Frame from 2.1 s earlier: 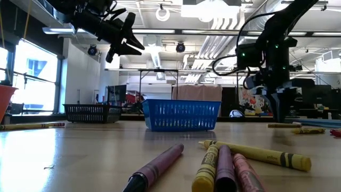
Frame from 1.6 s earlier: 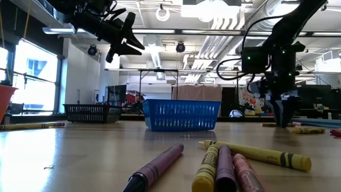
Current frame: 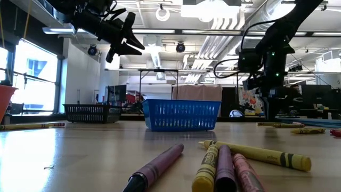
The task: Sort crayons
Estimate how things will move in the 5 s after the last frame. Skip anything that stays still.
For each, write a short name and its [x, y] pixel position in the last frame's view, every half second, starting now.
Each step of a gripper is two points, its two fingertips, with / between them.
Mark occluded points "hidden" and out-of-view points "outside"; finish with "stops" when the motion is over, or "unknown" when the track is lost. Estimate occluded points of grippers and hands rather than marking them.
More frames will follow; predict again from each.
yellow crayon: [288, 126] [288, 126] [287, 126] [286, 125] [286, 125] [286, 125] [285, 125] [287, 126] [289, 126] [284, 118] [222, 78]
robot's right gripper: [269, 120]/[268, 120] [267, 121]/[266, 120] [259, 118]/[258, 117] [252, 125]/[251, 124] [262, 106]/[262, 106] [304, 120]/[302, 121] [298, 123]/[296, 124] [291, 121]/[288, 121] [292, 130]/[289, 131] [287, 123]/[287, 123] [216, 76]/[216, 76]

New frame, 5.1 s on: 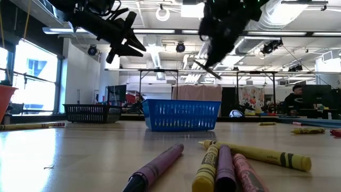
yellow crayon: [207, 69] [185, 83] hidden hidden hidden hidden hidden hidden hidden hidden hidden
robot's left gripper: [144, 55]/[147, 51] [143, 56]/[146, 53] [143, 56]/[146, 53] [144, 56]/[146, 52] [145, 54]/[148, 50] [156, 81]/[160, 78] [172, 97]/[175, 96] [168, 112]/[172, 111] stops
robot's right gripper: [203, 67]/[203, 68] [179, 79]/[179, 79] [179, 86]/[179, 86] [182, 83]/[184, 87] [222, 72]/[222, 73] [238, 69]/[239, 70] [238, 68]/[239, 69] [235, 68]/[235, 68] [232, 67]/[233, 68] [245, 78]/[245, 79] [268, 108]/[266, 108]

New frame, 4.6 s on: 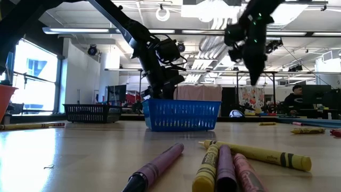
yellow crayon: [268, 124] [268, 124] [268, 124] [270, 124] [272, 124] [248, 101] [211, 67] hidden hidden hidden hidden
robot's left gripper: [169, 112]/[173, 112] [169, 112]/[172, 112] [169, 112]/[173, 111] [169, 112]/[173, 111] [170, 112]/[173, 112] [171, 113]/[174, 112] [162, 116]/[165, 116] [149, 119]/[152, 118] [151, 107]/[153, 106] [99, 78]/[101, 77] [38, 86]/[42, 86]
robot's right gripper: [254, 86]/[255, 87] [274, 112]/[271, 112] [269, 116]/[265, 115] [268, 126]/[263, 125] [269, 128]/[269, 128] [243, 99]/[243, 99] [200, 63]/[200, 63] [177, 77]/[177, 77] [182, 81]/[183, 85] [221, 80]/[221, 83] [230, 84]/[228, 87]

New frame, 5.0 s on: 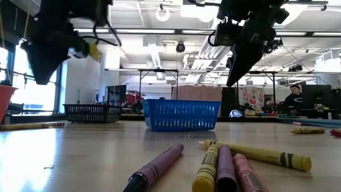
pink crayon: [49, 125] [49, 125] [49, 125] [49, 125] [48, 125] [49, 125] [50, 125] [54, 125] [62, 125] [70, 125] [69, 125]
yellow crayon: [23, 126] [23, 126] [23, 126] [23, 126] [23, 126] [24, 126] [27, 126] [33, 126] [38, 126] [43, 127] [43, 127]
robot's left gripper: [38, 86]/[42, 86] [23, 108]/[27, 108] [17, 122]/[22, 123] [32, 122]/[36, 123] [34, 127]/[38, 128] [33, 132]/[38, 133] [40, 132]/[46, 133] [44, 132]/[50, 133] [56, 127]/[62, 127] [65, 126]/[72, 127] [62, 130]/[67, 130]
robot's right gripper: [230, 84]/[228, 87] [230, 83]/[228, 86] [226, 81]/[225, 84] [225, 80]/[224, 83] [225, 80]/[224, 83] [225, 80]/[223, 83] [222, 78]/[220, 82] [218, 76]/[217, 80] stops

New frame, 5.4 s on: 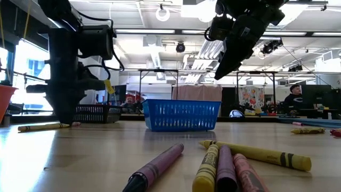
pink crayon: [68, 124] [108, 97] [106, 98] [99, 103] hidden hidden hidden hidden hidden hidden hidden
yellow crayon: [44, 127] [44, 127] [44, 127] [44, 127] [44, 127] [44, 127] [44, 127] [44, 126] [89, 99] [162, 74] [173, 97]
robot's left gripper: [69, 127]/[69, 127] [118, 93]/[118, 93] [103, 99]/[103, 99] [101, 102]/[106, 102] [107, 90]/[111, 85] [53, 100]/[58, 99] [39, 121]/[45, 121] [29, 133]/[34, 134] [99, 101]/[100, 101] [164, 75]/[164, 75] [183, 93]/[187, 88]
robot's right gripper: [218, 76]/[216, 79] [217, 76]/[216, 79] [217, 76]/[216, 80] [217, 77]/[216, 80] [224, 81]/[223, 84] [228, 82]/[225, 85] [228, 81]/[226, 84] [228, 80]/[225, 83] [235, 81]/[232, 85] [243, 83]/[238, 87] [253, 84]/[247, 88]

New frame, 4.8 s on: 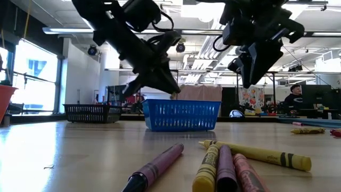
purple crayon: [155, 169] [155, 169] [155, 169] [155, 169] [156, 169] [158, 170] [158, 170] [159, 171] [161, 171] [163, 163] [179, 150]
purple crayon: [225, 170] [225, 170] [225, 170] [225, 170] [225, 170] [225, 170] [225, 170] [229, 170] [235, 170] stops
pink crayon: [248, 177] [248, 177] [248, 177] [248, 177] [248, 177] [248, 177] [248, 177] [256, 177] [271, 178] [277, 179] [276, 179]
robot's left gripper: [180, 95]/[181, 94] [185, 76]/[189, 68] [158, 42]/[160, 31] [133, 58]/[137, 49] [175, 57]/[187, 48] [182, 78]/[202, 69] [162, 79]/[191, 68] [152, 147]/[186, 139] outside outside [159, 97]/[159, 97]
robot's right gripper: [253, 84]/[247, 88] [248, 81]/[243, 86] [242, 72]/[241, 79] [245, 80]/[244, 85] [290, 99]/[284, 100] [285, 99]/[278, 100] [280, 99]/[273, 99] [279, 99]/[272, 99] [279, 99]/[272, 99] [278, 98]/[271, 99] [274, 98]/[268, 98]

